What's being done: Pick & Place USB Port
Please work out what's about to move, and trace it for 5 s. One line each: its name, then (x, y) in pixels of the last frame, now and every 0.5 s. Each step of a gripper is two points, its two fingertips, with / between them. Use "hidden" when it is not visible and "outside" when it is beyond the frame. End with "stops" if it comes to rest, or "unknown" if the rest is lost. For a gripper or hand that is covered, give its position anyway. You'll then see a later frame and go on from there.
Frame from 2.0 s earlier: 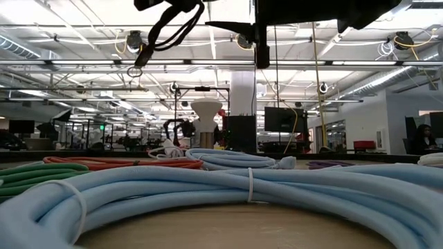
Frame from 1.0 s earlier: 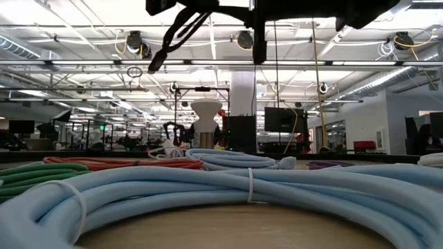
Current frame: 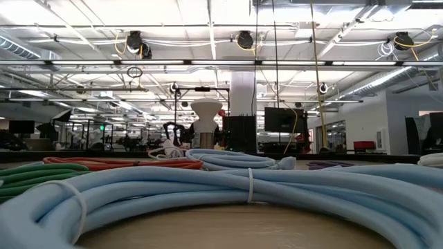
robot's right gripper: outside outside outside outside outside outside outside outside/(334, 3) (349, 40)/(357, 52) outside outside

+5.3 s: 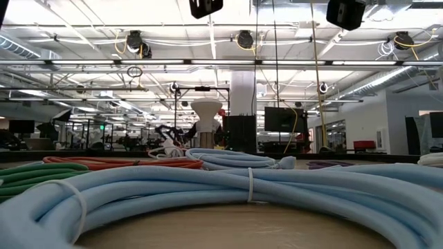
black USB hub with cable: hidden (211, 3) (228, 2) hidden hidden (246, 1) hidden hidden hidden hidden hidden

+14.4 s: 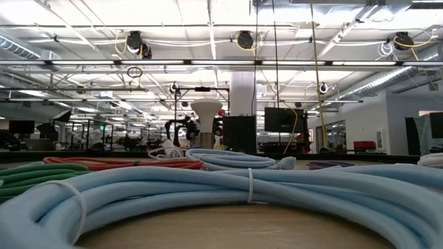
robot's right gripper: outside outside outside outside outside outside outside outside (441, 108)/(441, 108) outside outside

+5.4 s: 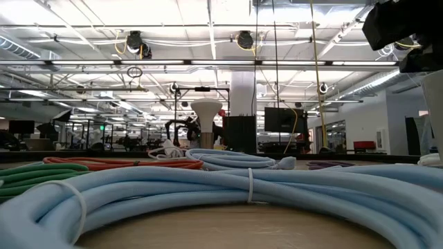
white container: (437, 112) (437, 112) (437, 112) (437, 112) (438, 108) (440, 98) hidden hidden hidden hidden hidden

